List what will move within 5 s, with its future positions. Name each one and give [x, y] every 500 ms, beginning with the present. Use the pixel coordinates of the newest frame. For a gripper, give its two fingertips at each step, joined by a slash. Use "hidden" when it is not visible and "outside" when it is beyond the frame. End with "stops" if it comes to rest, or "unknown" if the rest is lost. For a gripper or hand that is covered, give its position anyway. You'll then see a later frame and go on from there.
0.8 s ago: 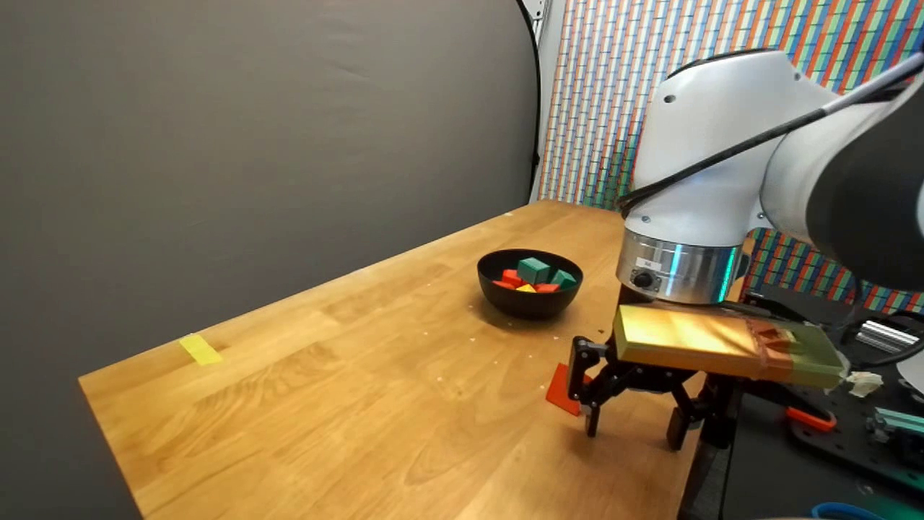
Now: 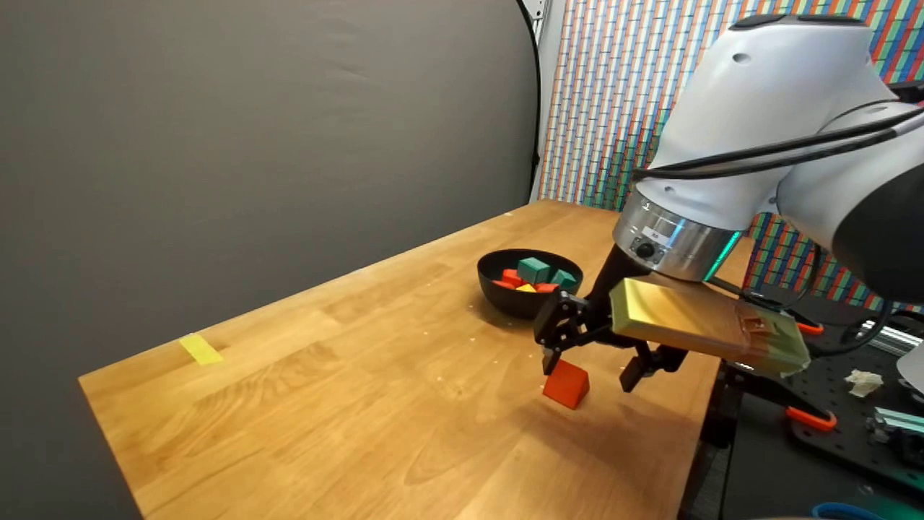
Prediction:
red triangular block: [566, 384] [566, 384] [566, 384] [566, 384] [566, 384] [566, 384] [571, 381] [577, 318] [561, 285] [534, 277] [507, 269]
gripper: [621, 387]/[549, 373] [611, 380]/[538, 365] [581, 358]/[511, 346] [614, 391]/[537, 388] [607, 396]/[532, 388] [599, 399]/[530, 383] [588, 403]/[552, 394] [588, 345]/[556, 340] [571, 238]/[547, 238] [538, 214]/[517, 213] [541, 232]/[510, 239]

